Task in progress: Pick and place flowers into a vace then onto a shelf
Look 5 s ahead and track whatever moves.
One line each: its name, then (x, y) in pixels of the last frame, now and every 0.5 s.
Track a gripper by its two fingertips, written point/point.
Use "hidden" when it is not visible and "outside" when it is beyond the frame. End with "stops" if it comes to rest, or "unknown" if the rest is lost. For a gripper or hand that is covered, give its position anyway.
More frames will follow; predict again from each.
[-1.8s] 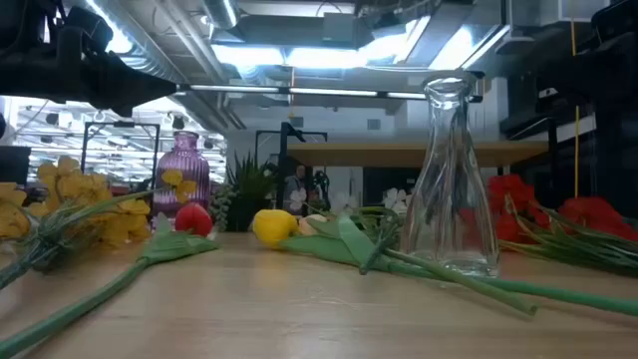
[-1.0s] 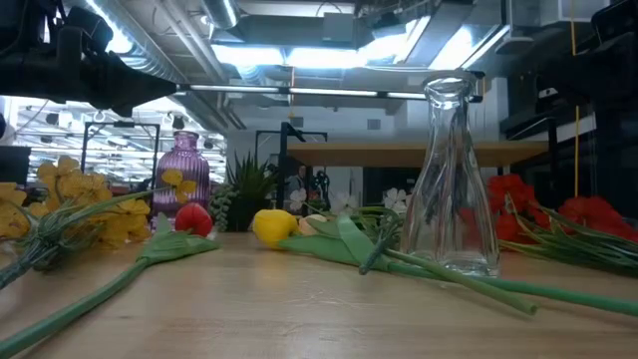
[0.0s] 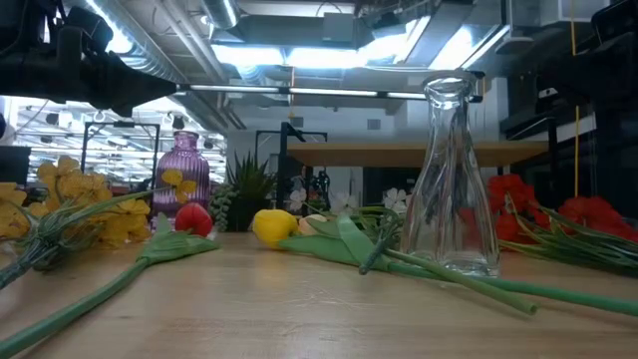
robot's left gripper: (177, 89)/(177, 89) (177, 89)/(177, 89) (177, 89)/(177, 89) (177, 89)/(177, 89) (177, 88)/(177, 88) (177, 82)/(177, 82) (176, 79)/(176, 78) (174, 81)/(174, 80) (190, 98)/(190, 98) (207, 79)/(207, 79) (212, 25)/(212, 25)
robot's right gripper: (543, 64)/(542, 64) (543, 64)/(542, 64) (543, 64)/(542, 64) (543, 64)/(542, 64) (533, 63)/(532, 63) (532, 66)/(531, 66) (532, 63)/(531, 64) (532, 67)/(532, 67) (506, 78)/(506, 78) (491, 40)/(490, 41) (491, 43)/(490, 43)

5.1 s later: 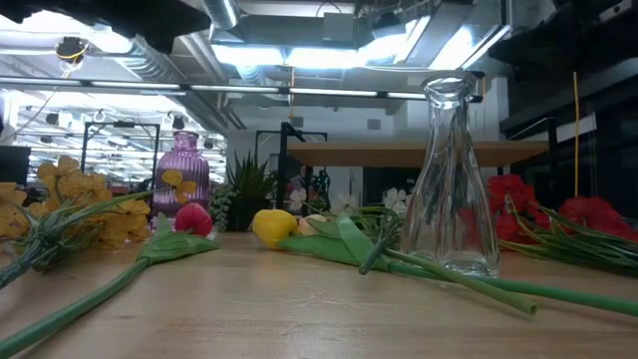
robot's left gripper: (211, 22)/(211, 22) (225, 42)/(224, 42) stops
robot's right gripper: (490, 50)/(489, 51) (475, 39)/(475, 40) (500, 41)/(500, 42) (544, 31)/(544, 31) outside outside outside/(629, 147) outside outside outside outside

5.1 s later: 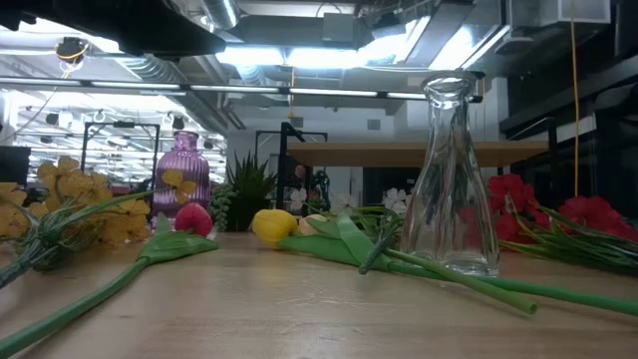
pink tulip: hidden hidden hidden (625, 346) (620, 342) hidden (564, 223) (551, 112) (524, 40) (508, 62) (446, 62)
robot's left gripper: (226, 46)/(226, 46) (227, 46)/(226, 46) (226, 46)/(226, 46) (226, 46)/(226, 46) (226, 46)/(226, 46) (226, 47)/(226, 46) (226, 47)/(226, 46) (229, 39)/(228, 39) (231, 35)/(230, 33) (237, 42)/(235, 38) (259, 34)/(258, 19)
robot's right gripper: outside outside outside outside outside outside outside outside (552, 50)/(552, 50) (462, 76)/(462, 76) (404, 73)/(404, 73)

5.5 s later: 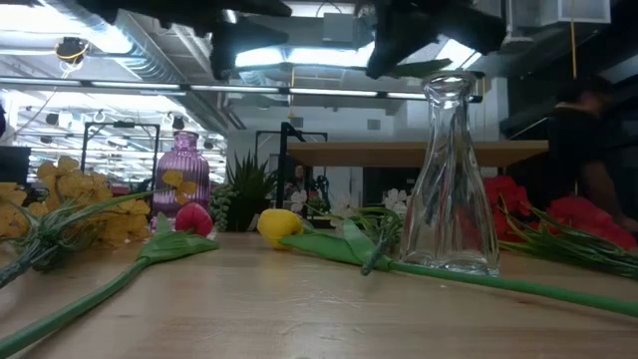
pink tulip: (384, 62) (355, 55) (327, 48) (304, 42) (304, 44) (304, 46) (286, 35) (267, 23) (249, 12) (219, 33) (212, 34)
robot's left gripper: (292, 37)/(294, 14) (311, 42)/(313, 16) (308, 49)/(310, 25) (306, 53)/(308, 31) (306, 56)/(308, 33) (307, 50)/(308, 42) (307, 50)/(307, 49) (311, 46)/(311, 45) outside outside outside
robot's right gripper: (370, 76)/(370, 76) (341, 67)/(341, 67) (323, 51)/(323, 51) (318, 49)/(318, 49) (313, 49)/(313, 49) (314, 52)/(314, 52) (312, 49)/(308, 44) (319, 22)/(312, 9) (366, 19)/(366, 18) (374, 41)/(374, 41) (407, 55)/(407, 55)

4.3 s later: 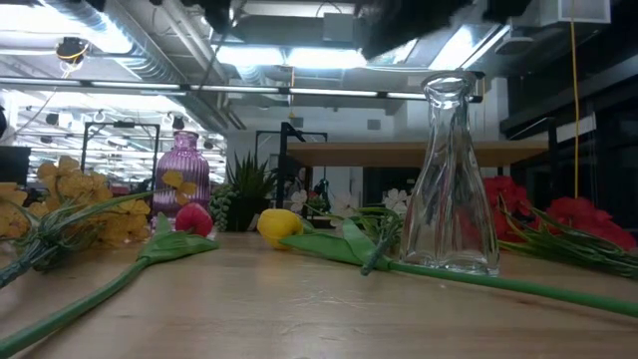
pink tulip: (223, 35) (211, 30) (214, 40) (217, 50) (220, 57) (220, 61) (215, 60) (217, 85) (216, 92) stops
robot's left gripper: outside outside (231, 9)/(231, 9) (234, 24)/(234, 24) (238, 33)/(238, 32) (235, 48)/(235, 48) (215, 63)/(215, 63) (216, 75)/(216, 73) (215, 77)/(216, 72) (212, 67)/(213, 61) (189, 33)/(187, 31)
robot's right gripper: (365, 59)/(365, 59) (402, 50)/(402, 50) (418, 72)/(418, 72) (418, 72)/(418, 72) (418, 72)/(418, 72) (418, 74)/(418, 74) (419, 77)/(419, 77) (419, 77)/(419, 77) (419, 81)/(419, 81) (419, 81)/(419, 81) (412, 50)/(412, 50)

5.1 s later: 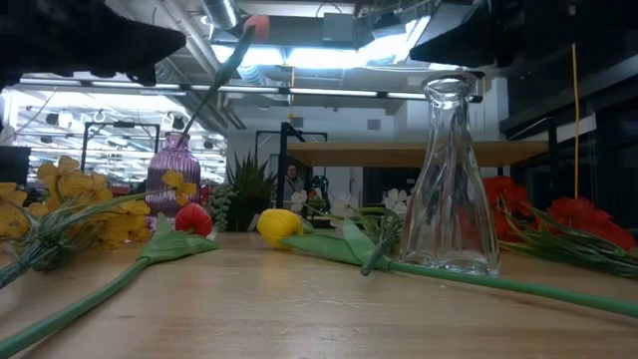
red flower bunch: (557, 227) (557, 227) (557, 227) (557, 227) (557, 227) (557, 227) (557, 227) (548, 213) (515, 139) (481, 66) (459, 27)
robot's left gripper: (185, 38)/(184, 38) (180, 48)/(180, 47) (179, 66)/(178, 66) (179, 64)/(179, 64) (180, 63)/(179, 63) (180, 63)/(179, 63) (180, 63)/(179, 63) (181, 64)/(180, 64) (182, 64)/(181, 64) (186, 66)/(185, 66) (202, 54)/(199, 51)
robot's right gripper: (410, 51)/(410, 51) (421, 27)/(421, 27) (504, 64)/(504, 65) (592, 107)/(593, 108) (624, 177)/outside (612, 222)/outside (591, 273)/outside outside outside (582, 76)/(583, 76) outside

